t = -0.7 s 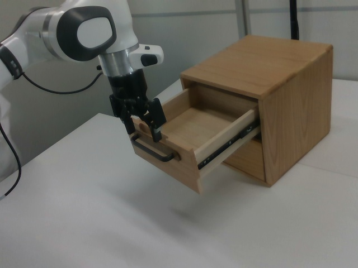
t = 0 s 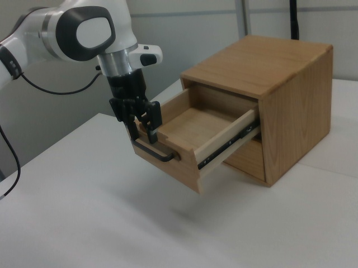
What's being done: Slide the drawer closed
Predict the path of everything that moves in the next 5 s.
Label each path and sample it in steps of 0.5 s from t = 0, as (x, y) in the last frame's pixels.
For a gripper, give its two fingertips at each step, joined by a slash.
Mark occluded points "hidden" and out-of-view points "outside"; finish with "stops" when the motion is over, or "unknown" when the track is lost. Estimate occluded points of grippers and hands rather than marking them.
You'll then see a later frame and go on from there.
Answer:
wooden drawer with black handle: (195, 134) (195, 134) (195, 134) (201, 129) (211, 121) (221, 113) (225, 110) stops
gripper: (155, 141)/(137, 137) (144, 158)/(139, 157) (147, 170)/(147, 170) (162, 157)/(162, 157) (191, 133)/(191, 133) (216, 115)/(216, 115) (216, 116)/(216, 116) (183, 118)/(183, 118) (157, 131)/(156, 131) (165, 133)/(152, 129) (167, 128)/(142, 122)

